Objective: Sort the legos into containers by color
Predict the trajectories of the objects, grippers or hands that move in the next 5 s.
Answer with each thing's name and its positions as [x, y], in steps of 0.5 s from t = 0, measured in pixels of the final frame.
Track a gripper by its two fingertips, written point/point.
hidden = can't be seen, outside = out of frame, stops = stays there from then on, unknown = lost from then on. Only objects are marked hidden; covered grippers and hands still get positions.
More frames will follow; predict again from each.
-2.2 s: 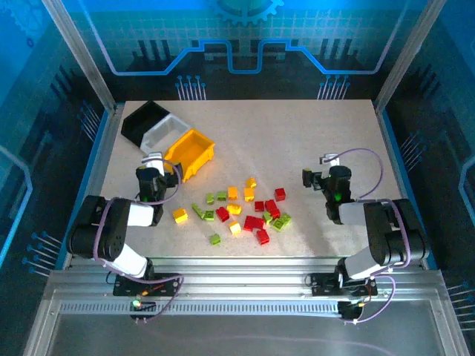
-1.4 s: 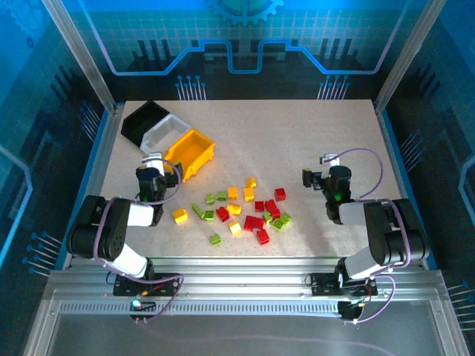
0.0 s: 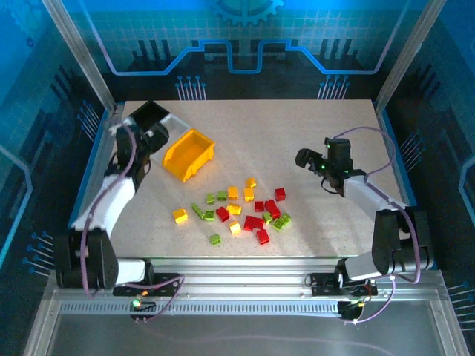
black bin: [146, 125] [146, 125] [146, 125] [158, 136] [171, 147] [183, 155] [196, 159] [200, 160] stops
white bin: [166, 138] [166, 138] [166, 138] [184, 144] [201, 150] [217, 155] [230, 159] [234, 160] stops
yellow bin: [189, 154] [189, 154] [189, 154] [210, 154] [231, 154] [250, 155] [263, 158] [267, 160] stops
robot's left gripper: [140, 144]/[159, 129] [163, 143]/[185, 141] [169, 141]/[188, 142] [184, 143]/[195, 144] [214, 146]/[219, 147] [233, 150]/[238, 150] [245, 155]/[249, 155] [242, 160]/[261, 158] [233, 145]/[259, 139] [204, 185]/[229, 180] [201, 190]/[226, 183]
robot's right gripper: [301, 156]/[322, 165] [293, 161]/[315, 168] [296, 159]/[319, 166] [297, 160]/[319, 166] [298, 160]/[321, 167] [299, 160]/[322, 167] [301, 162]/[324, 169] [297, 170]/[320, 177] [283, 191]/[304, 193] [281, 221]/[299, 219] [276, 223]/[296, 219]

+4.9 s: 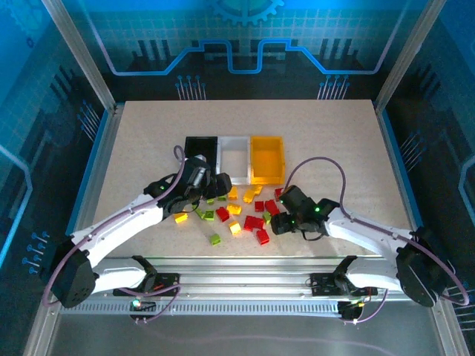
green lego brick: hidden [278, 225] hidden hidden hidden hidden hidden [271, 161] stops
robot's left gripper: [201, 189]/[226, 182] [201, 193]/[225, 186] [199, 195]/[224, 188] [198, 198]/[222, 190] [193, 196]/[217, 187] [186, 203]/[209, 193] [185, 203]/[209, 194] [185, 207]/[208, 196] stops
robot's right gripper: [277, 224]/[295, 221] [276, 223]/[296, 219] [282, 225]/[300, 223] [286, 226]/[297, 225] [276, 189]/[288, 188] [260, 160]/[275, 160] [263, 164]/[283, 164] [270, 190]/[290, 189] [272, 192]/[288, 192] [277, 196]/[286, 196] [267, 175]/[275, 174]

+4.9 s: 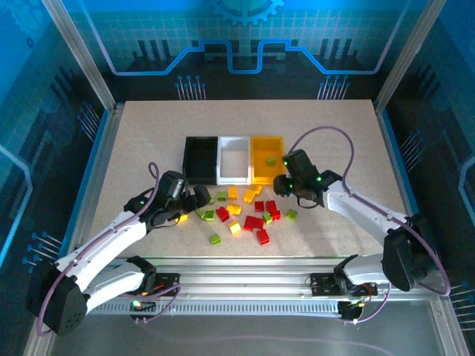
yellow lego brick: [180, 216] [180, 216] [180, 216] [180, 216] hidden hidden hidden hidden [210, 161] stops
robot's left gripper: [182, 207]/[205, 196] [181, 208]/[203, 197] [179, 209]/[202, 198] [174, 214]/[196, 205] [172, 216]/[187, 209] [174, 215]/[184, 210] [191, 155]/[201, 151] [190, 154]/[208, 147] [201, 163]/[225, 155] [190, 205]/[212, 196] [189, 207]/[211, 199]
robot's right gripper: [278, 185]/[286, 185] [231, 161]/[239, 159] [225, 160]/[241, 158] [243, 172]/[260, 169] [250, 177]/[268, 175] [257, 175]/[274, 174] [265, 180]/[283, 179] [270, 185]/[289, 184] [287, 208]/[305, 210] [287, 209]/[304, 213] [289, 213]/[299, 215]

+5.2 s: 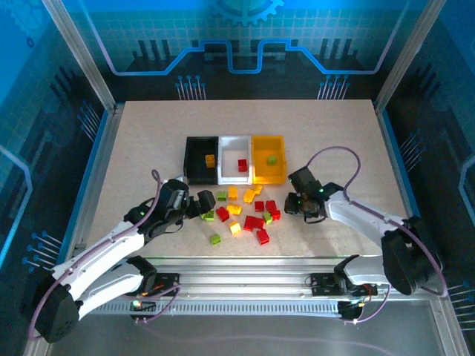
red lego brick: [263, 237] [263, 237] [263, 237] [263, 237] hidden hidden hidden [230, 165] stops
robot's left gripper: [188, 208]/[211, 199] [188, 207]/[210, 199] [186, 208]/[209, 200] [186, 202]/[210, 195] [187, 203]/[211, 196] [187, 207]/[211, 200] [187, 208]/[211, 201] [180, 213]/[202, 203] [186, 210]/[201, 202] [192, 212]/[198, 208] [212, 189]/[213, 189]
robot's right gripper: [290, 207]/[299, 209] [265, 156]/[275, 157] [258, 152]/[275, 153] [265, 178]/[285, 178] [259, 236]/[278, 230] [260, 236]/[268, 233] [236, 169]/[244, 167] [228, 162]/[242, 160] [231, 167]/[248, 164] [246, 174]/[263, 171] [271, 179]/[288, 180]

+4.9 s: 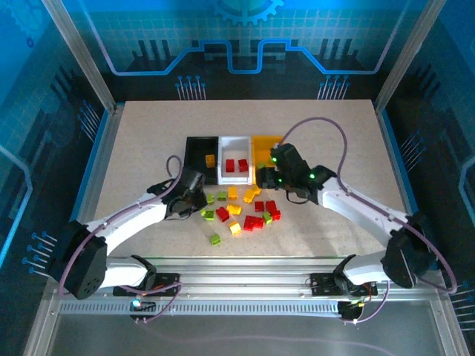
long green lego brick: [200, 208] [226, 194] [253, 181] [274, 170] stops
robot's left gripper: [199, 202]/[200, 202] [259, 155]/[260, 155] [258, 153]/[282, 150] [235, 178]/[254, 176] [197, 238]/[218, 238] [208, 237]/[222, 237] [208, 237]/[221, 237] [212, 226]/[220, 227] [255, 163]/[263, 163] [263, 153]/[278, 153] [249, 156]/[274, 155]
robot's right gripper: [261, 176]/[278, 176] [284, 190]/[302, 191] [287, 191]/[306, 194] [287, 191]/[305, 194] [283, 191]/[301, 194] [284, 190]/[302, 193] [285, 189]/[303, 192] [285, 190]/[303, 193] [287, 192]/[305, 195] [288, 194]/[307, 197] [286, 196]/[304, 199]

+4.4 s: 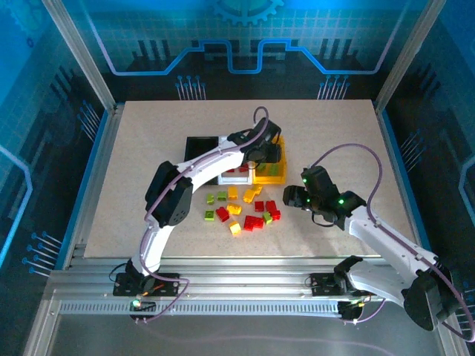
green lego brick: [209, 215] [209, 215] [209, 215] hidden hidden hidden hidden hidden hidden [266, 154] [266, 154]
robot's left gripper: [264, 154]/[275, 155] [256, 155]/[280, 153] [210, 204]/[231, 202] [195, 214]/[211, 211] [197, 216]/[212, 214] [204, 216]/[211, 215] [216, 194]/[222, 193] [266, 155]/[271, 155] [270, 154]/[286, 153] [246, 160]/[270, 157] [200, 200]/[225, 196]
robot's right gripper: [289, 194]/[307, 197] [286, 196]/[305, 198] [284, 196]/[303, 199] [284, 196]/[303, 198] [284, 195]/[303, 198] [284, 195]/[303, 198] [285, 195]/[304, 198] [287, 197]/[306, 200] [288, 198]/[306, 201] [275, 201]/[294, 202] [266, 204]/[281, 203]

